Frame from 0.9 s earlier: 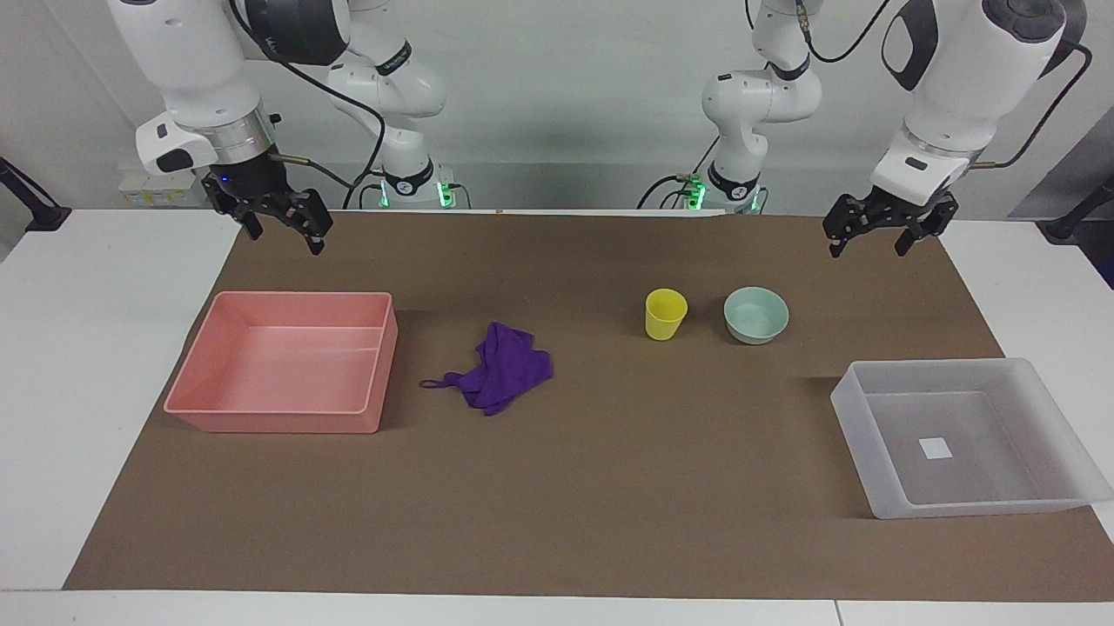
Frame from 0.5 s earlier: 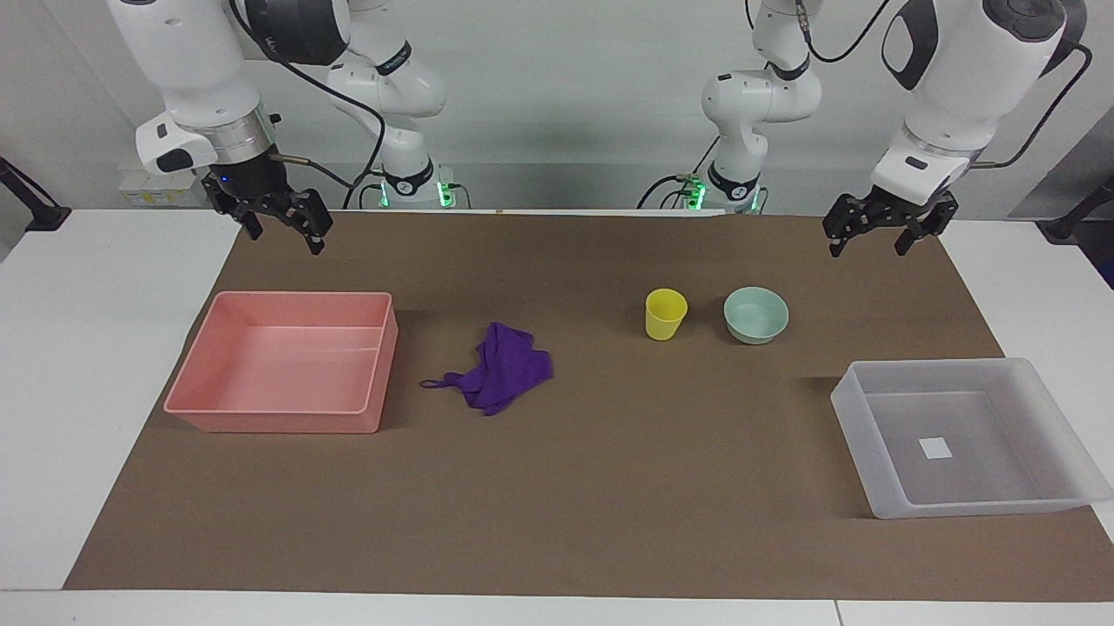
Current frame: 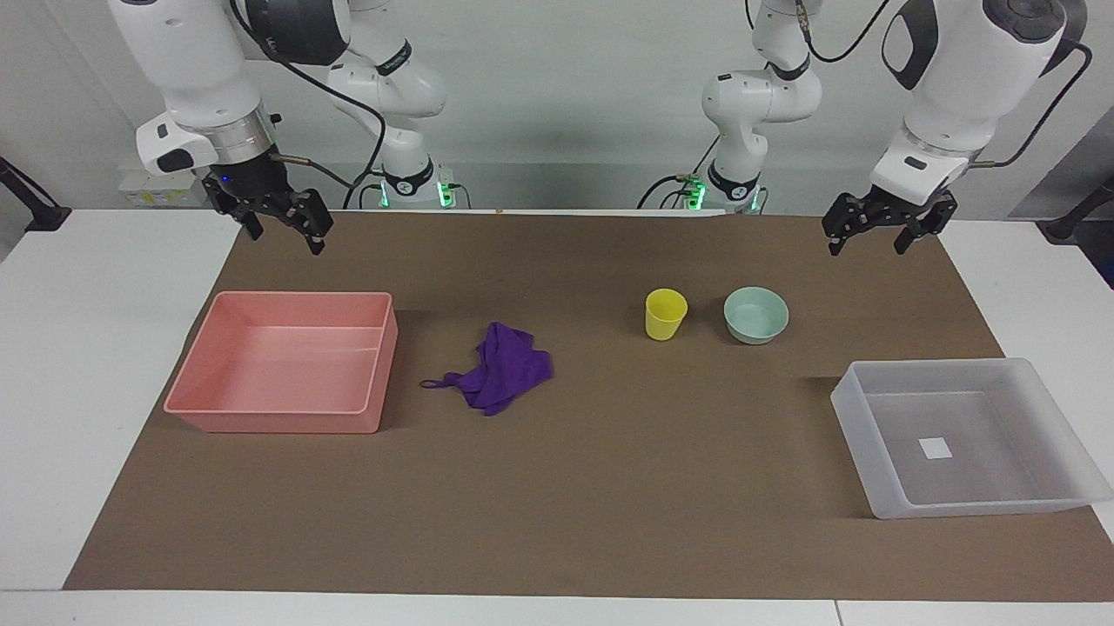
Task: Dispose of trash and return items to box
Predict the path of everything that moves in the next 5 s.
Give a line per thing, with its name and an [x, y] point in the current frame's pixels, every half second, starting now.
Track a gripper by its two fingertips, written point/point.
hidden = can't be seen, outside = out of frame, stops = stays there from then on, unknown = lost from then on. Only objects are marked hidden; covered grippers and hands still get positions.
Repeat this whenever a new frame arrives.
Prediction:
purple cloth: [500, 369] [500, 369] [500, 369] [500, 369] [500, 369] [500, 369] [500, 370] [498, 375] [486, 377] [448, 362] [355, 340]
pale green bowl: [755, 315] [755, 315] [755, 315] [755, 315] [755, 315] [749, 313] [776, 310] [857, 336] [910, 381] [918, 401] [921, 410]
robot's left gripper: [836, 251]/[896, 249] [821, 256]/[879, 255] [806, 269]/[862, 269] [766, 308]/[815, 310] [754, 316]/[796, 317] [769, 321]/[773, 321] [801, 309]/[803, 309] [896, 345]/[898, 345] [945, 386]/[948, 387] [949, 408]/[951, 408] [953, 416]/[954, 416]
robot's right gripper: [259, 235]/[317, 249] [260, 235]/[317, 249] [259, 241]/[316, 254] [314, 274]/[370, 287] [388, 307]/[441, 319] [434, 330]/[484, 337] [476, 355]/[524, 359] [484, 363]/[527, 366] [493, 367]/[501, 367] [450, 342]/[455, 343] [355, 323]/[359, 324]

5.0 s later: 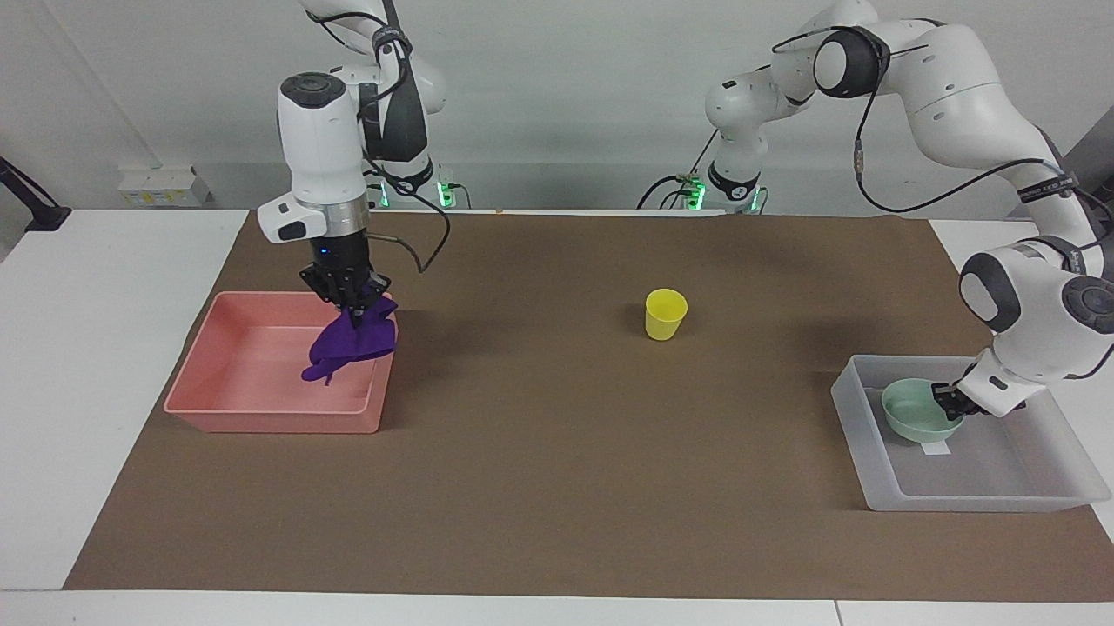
purple cloth: [352, 339] [305, 339] [306, 346] [318, 367] stops
yellow cup: [665, 315] [665, 315] [665, 315] [665, 315] [665, 315] [665, 315] [667, 316] [725, 316] [858, 326] [939, 378] [919, 395]
robot's left gripper: [953, 416]/[955, 416] [941, 422]/[960, 423] [928, 395]/[987, 401] [833, 344]/[887, 360] [721, 311]/[768, 327] [664, 312]/[708, 326] [670, 321]/[684, 326] [718, 328]/[719, 329] [893, 330]/[895, 330] [963, 391]/[965, 392] [934, 402]/[936, 403]
robot's right gripper: [352, 323]/[357, 324] [306, 326]/[310, 327] [303, 336]/[308, 338] [276, 336]/[305, 349] [277, 287]/[324, 304] [293, 265]/[345, 280] stops

